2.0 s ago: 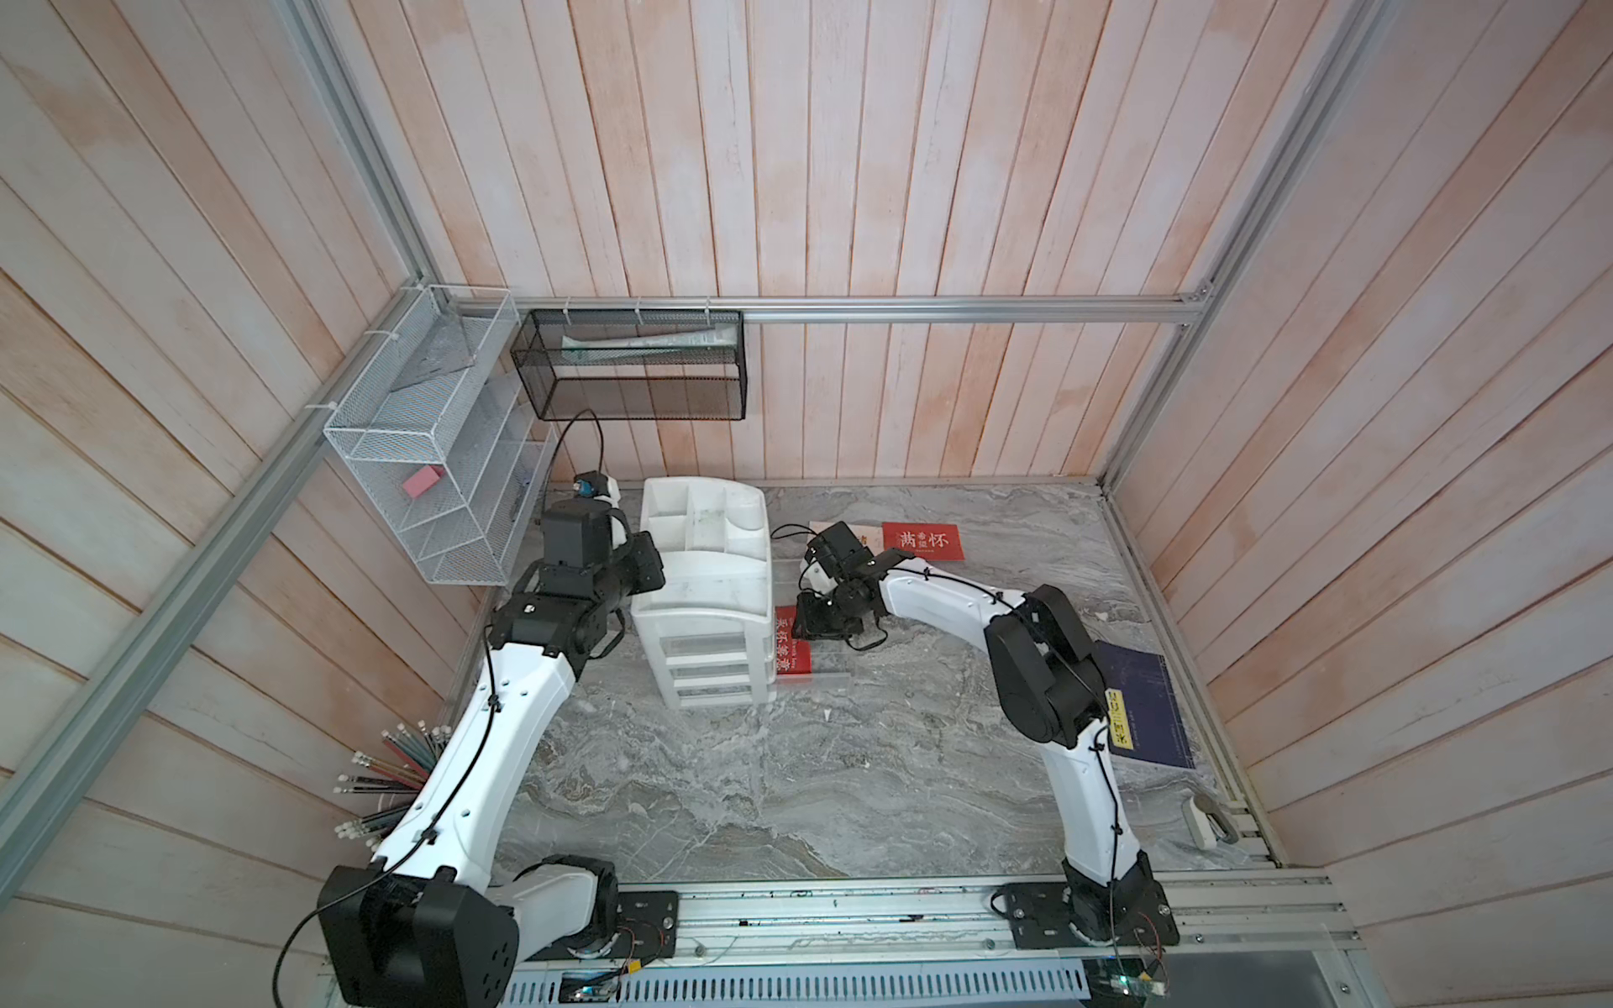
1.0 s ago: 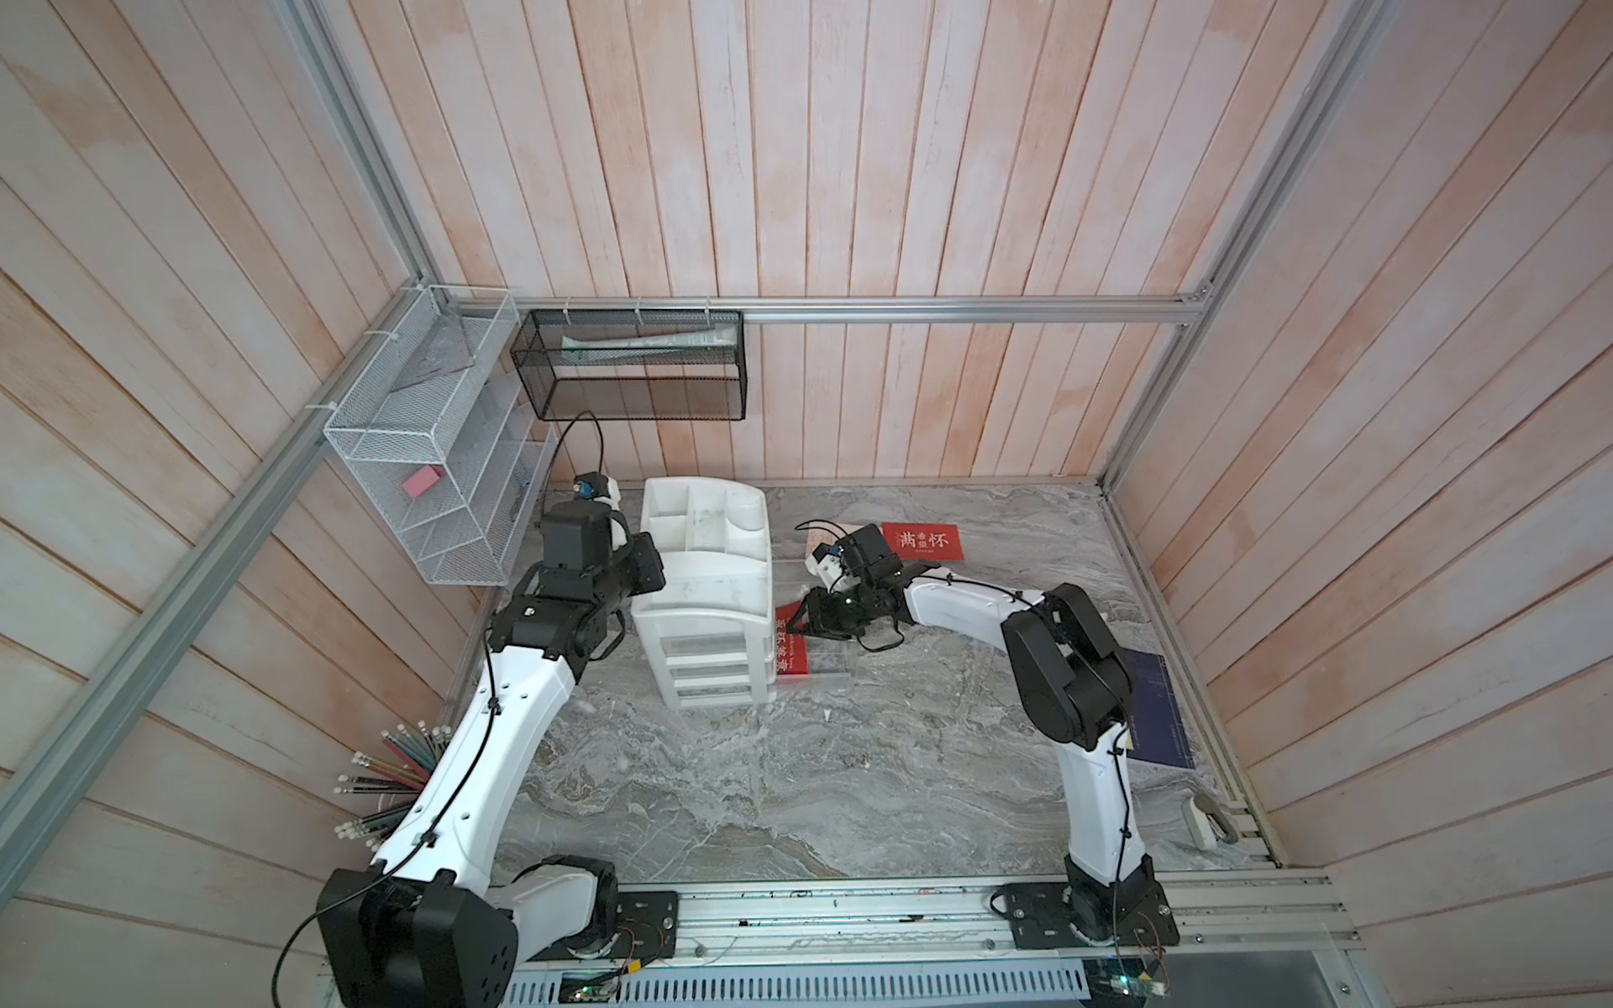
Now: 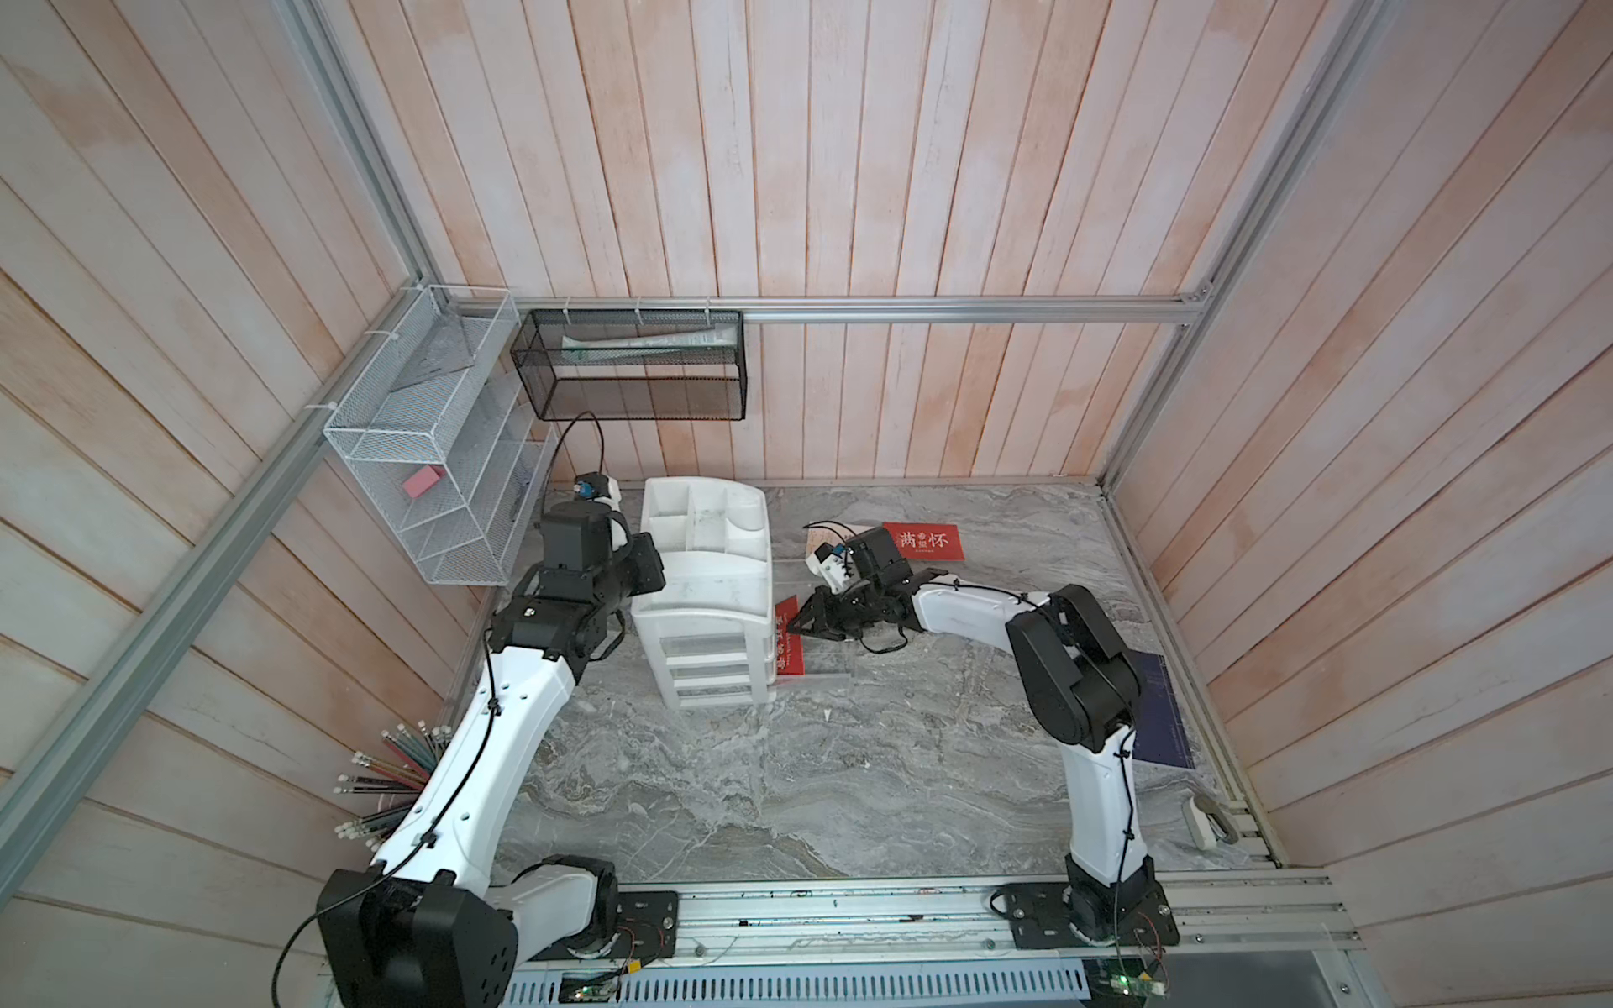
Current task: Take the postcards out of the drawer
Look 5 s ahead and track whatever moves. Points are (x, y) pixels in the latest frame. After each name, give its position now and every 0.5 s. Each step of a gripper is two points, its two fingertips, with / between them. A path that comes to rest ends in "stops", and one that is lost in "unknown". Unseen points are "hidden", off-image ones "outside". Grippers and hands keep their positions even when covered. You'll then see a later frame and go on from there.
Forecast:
red postcard with gold lettering: (781, 640) (787, 633) (796, 623) (824, 584) (867, 537) (860, 550) (840, 580) (834, 601) (832, 606) (831, 601) (830, 580)
robot's left gripper: (642, 546)/(646, 546) (643, 547)/(648, 546) (632, 540)/(650, 538) (624, 531)/(645, 529) (681, 521)/(705, 526) (761, 534)/(785, 549) (787, 551)/(810, 572) (795, 567)/(816, 589) (804, 581)/(815, 594) (812, 593)/(812, 593) (810, 579)/(810, 579)
robot's right gripper: (788, 629)/(793, 630) (791, 629)/(791, 629) (812, 612)/(812, 612) (839, 573)/(839, 573) (882, 530)/(882, 530) (886, 542)/(886, 541) (851, 580)/(851, 580) (846, 596)/(846, 596) (847, 603)/(847, 602) (847, 600)/(848, 599) (880, 554)/(892, 538)

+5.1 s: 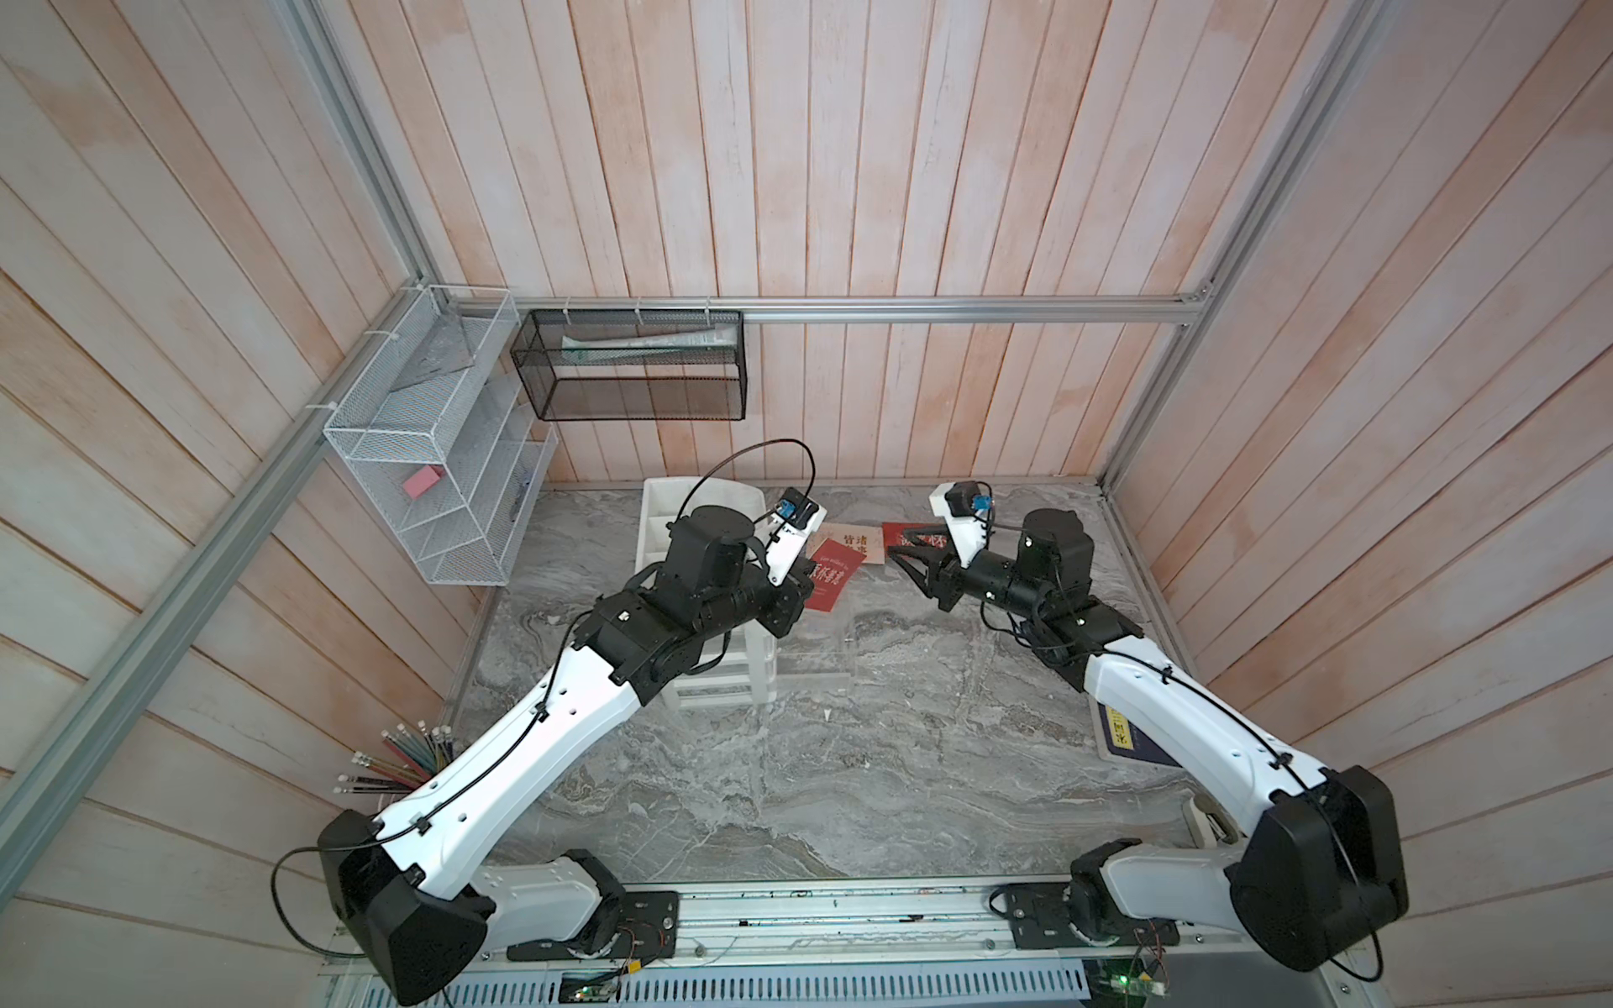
red postcard with gold lettering: (829, 575) (818, 551) (818, 538) (828, 539) (829, 536) (832, 529) (854, 523) (938, 517) (932, 582) stops
robot's left gripper: (812, 565)/(812, 565) (786, 518)/(786, 518) (791, 527)/(791, 527) (796, 533)/(796, 533) (794, 525)/(794, 525) (791, 522)/(791, 522) (771, 515)/(792, 521) (734, 514)/(758, 520) (710, 538)/(736, 543) (692, 546)/(718, 550) (681, 550)/(706, 553)
robot's right gripper: (890, 549)/(904, 534) (875, 555)/(892, 545) (865, 541)/(873, 531) (865, 541)/(864, 534) (862, 548)/(860, 542) (858, 544)/(858, 544) (874, 537)/(874, 536) (965, 530)/(965, 530) (959, 591)/(959, 591) stops

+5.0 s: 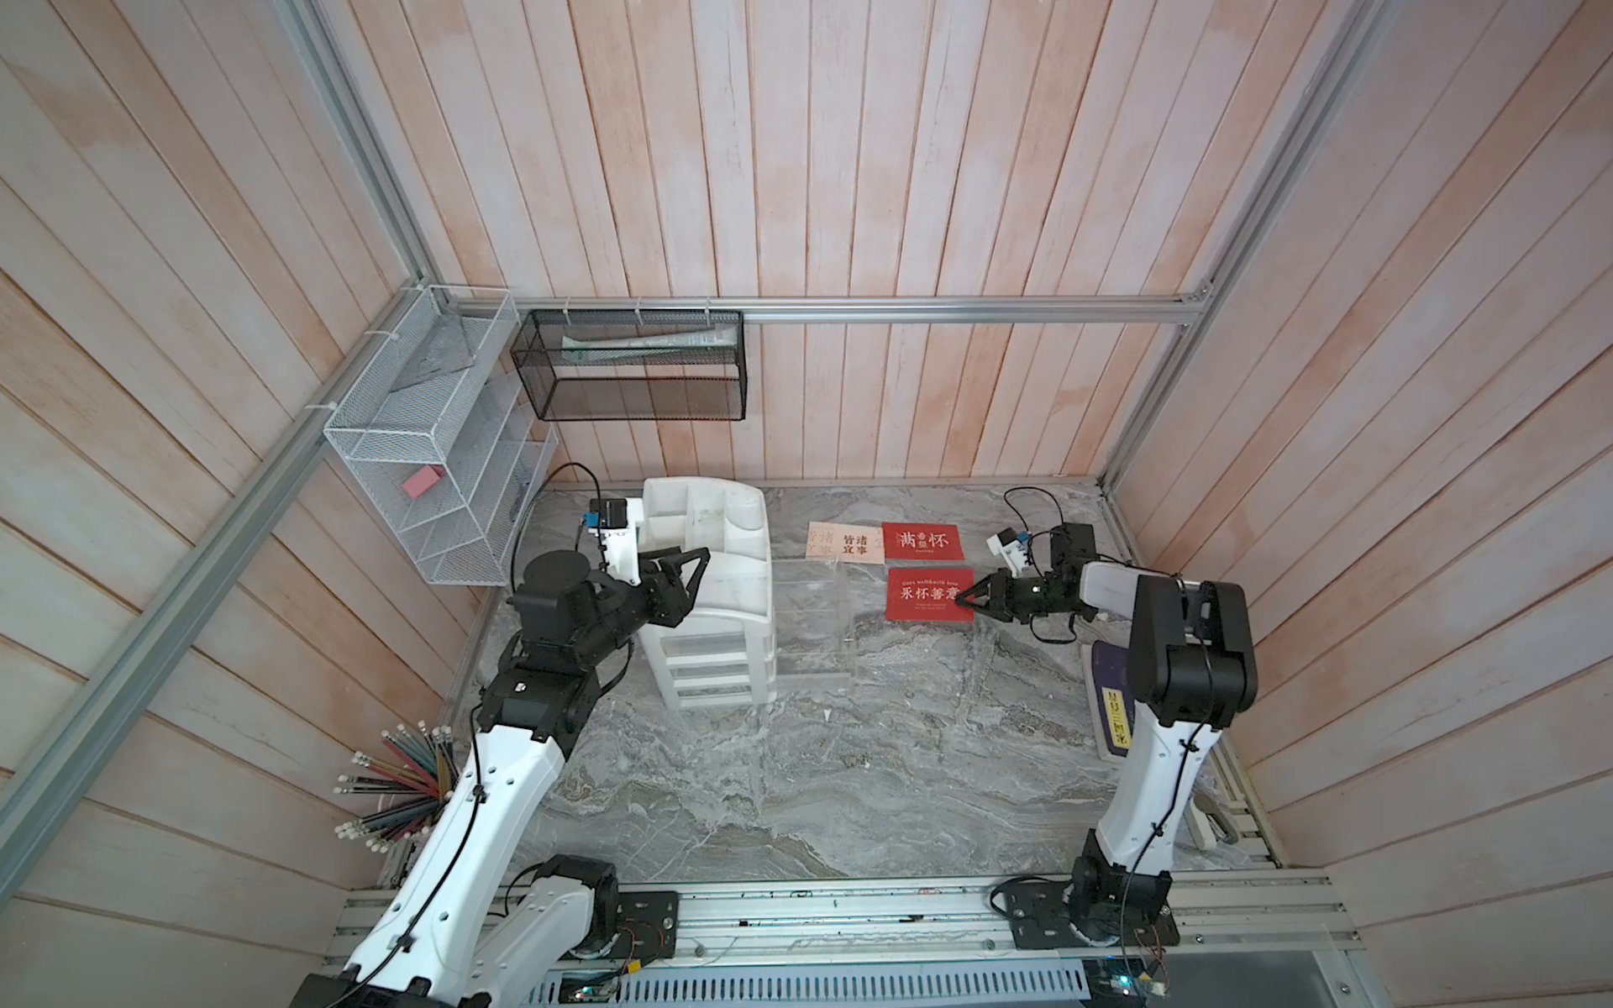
robot's left gripper: (681, 550)/(706, 553) (676, 553)/(702, 555) (673, 557)/(701, 559) (658, 548)/(688, 548) (648, 546)/(679, 543) (648, 549)/(680, 546) (641, 547)/(674, 542) (626, 544)/(659, 539) (628, 551)/(654, 547) (636, 547)/(652, 545) (643, 547)/(656, 545)
robot's right gripper: (957, 600)/(960, 602) (958, 601)/(966, 606) (966, 594)/(976, 599) (963, 588)/(974, 594) (965, 576)/(980, 581) (961, 582)/(979, 585) (960, 574)/(979, 577) (921, 578)/(937, 580) (892, 589)/(906, 590) (876, 605)/(889, 607) (853, 612)/(865, 613)

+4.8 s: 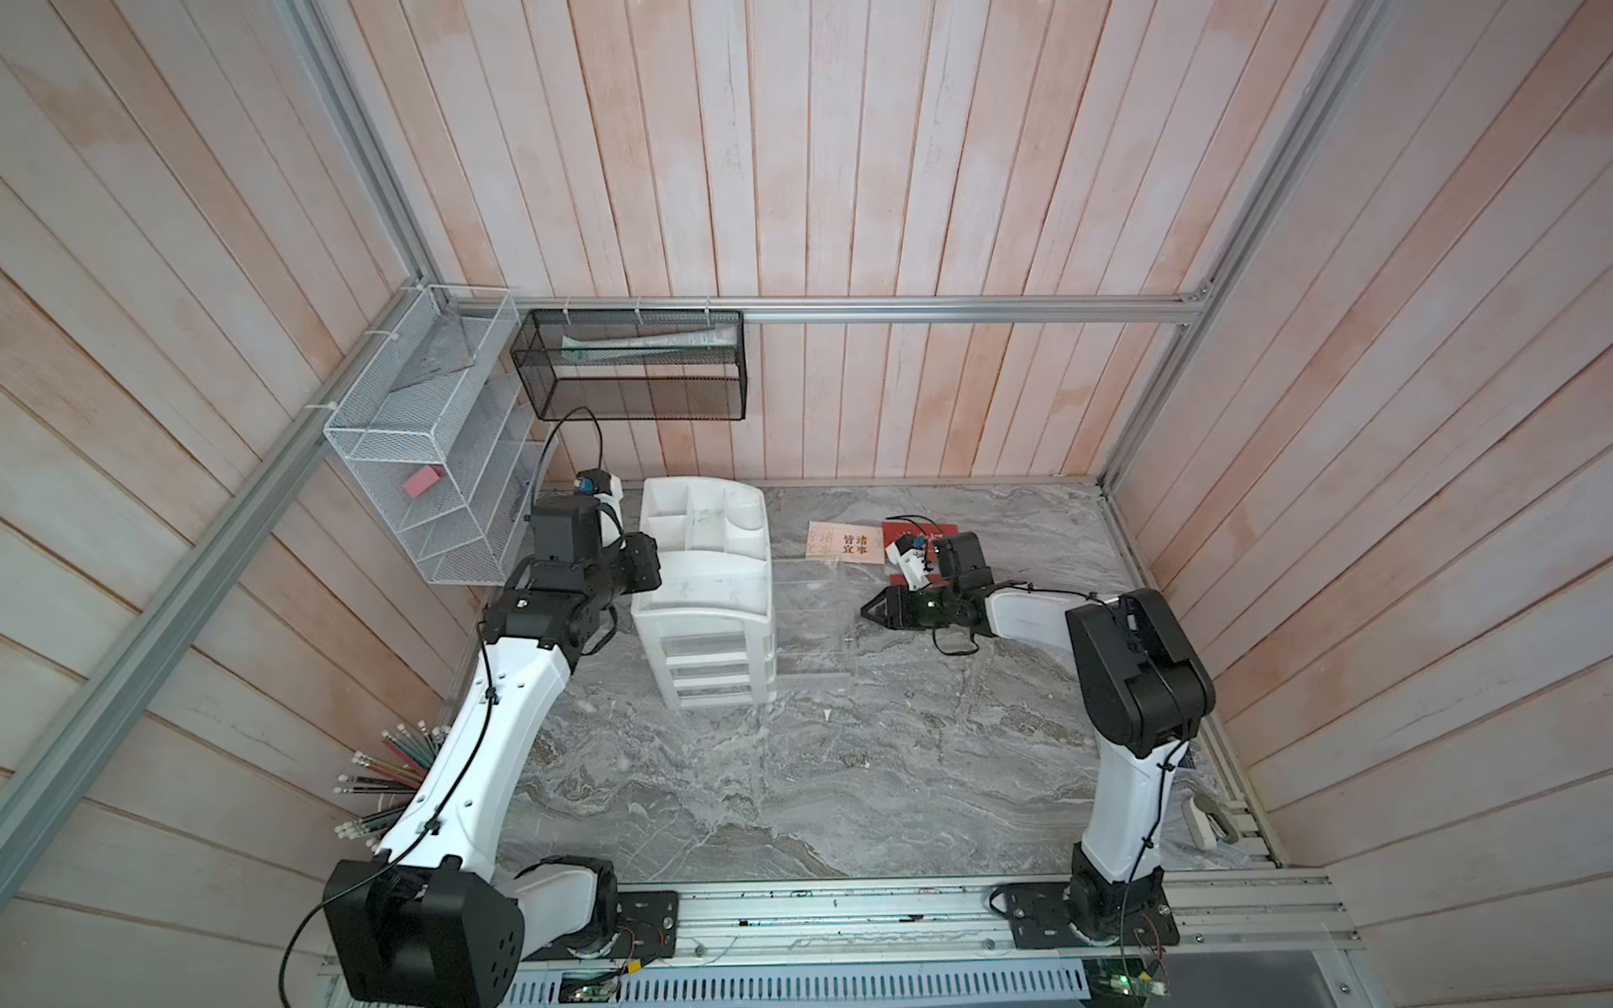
white plastic drawer unit: (706, 590) (706, 590) (708, 590) (708, 590) (713, 582) (724, 569) (731, 554) stops
clear plastic drawer: (804, 617) (794, 617) (769, 617) (738, 617) hidden hidden hidden hidden hidden hidden hidden
robot's left gripper: (641, 547)/(655, 545) (645, 546)/(656, 544) (647, 545)/(657, 543) (647, 544)/(657, 543) (657, 535)/(665, 534) (670, 519)/(677, 517) (677, 503)/(684, 501) (681, 500)/(688, 497) (686, 503)/(696, 499) (674, 507)/(694, 501) (654, 495)/(685, 488)
robot's right gripper: (862, 612)/(875, 613) (838, 610)/(850, 611) (811, 611)/(823, 611) (781, 618)/(792, 616) (777, 609)/(788, 609) (788, 581)/(799, 583) (791, 556)/(801, 558) (792, 547)/(803, 550) (796, 543)/(806, 546) (797, 549)/(807, 552) (819, 523)/(832, 525)

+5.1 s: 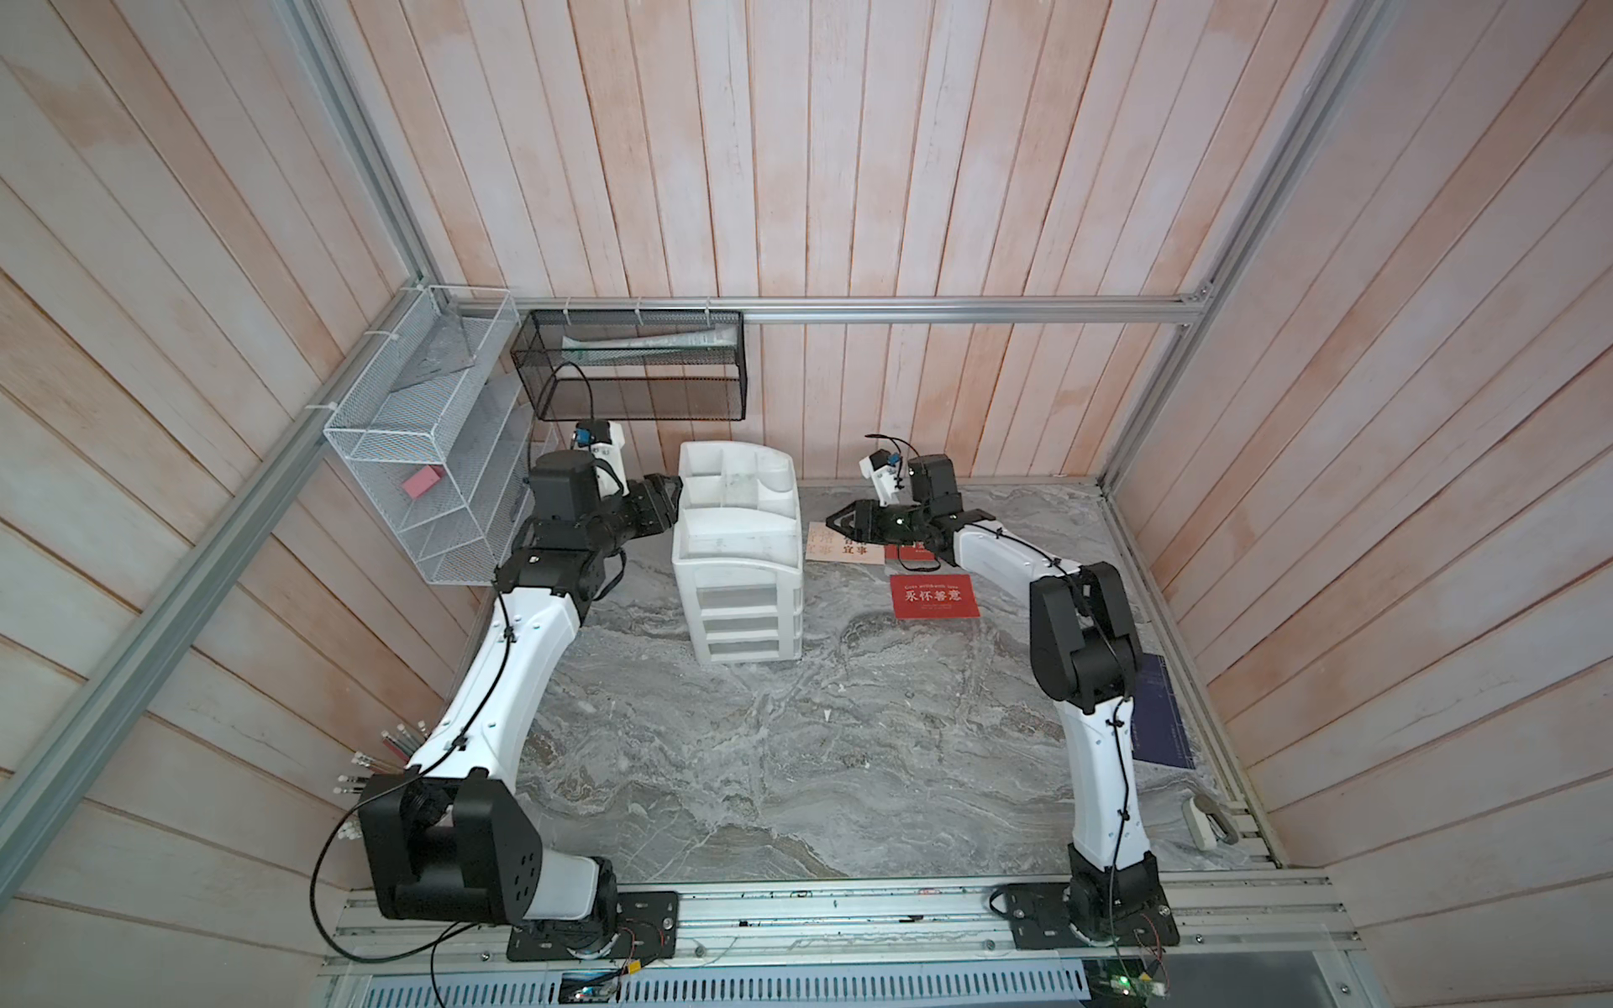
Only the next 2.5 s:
robot's left gripper: (646, 489)/(679, 481) (580, 487)/(641, 479) (568, 525)/(636, 513) (537, 587)/(597, 560) (564, 633)/(622, 614) (581, 610)/(639, 603)
robot's right gripper: (827, 521)/(840, 523) (901, 553)/(926, 555) (1012, 562)/(1055, 568) (1076, 564)/(1131, 587) (1071, 605)/(1126, 629) (1033, 610)/(1090, 616)

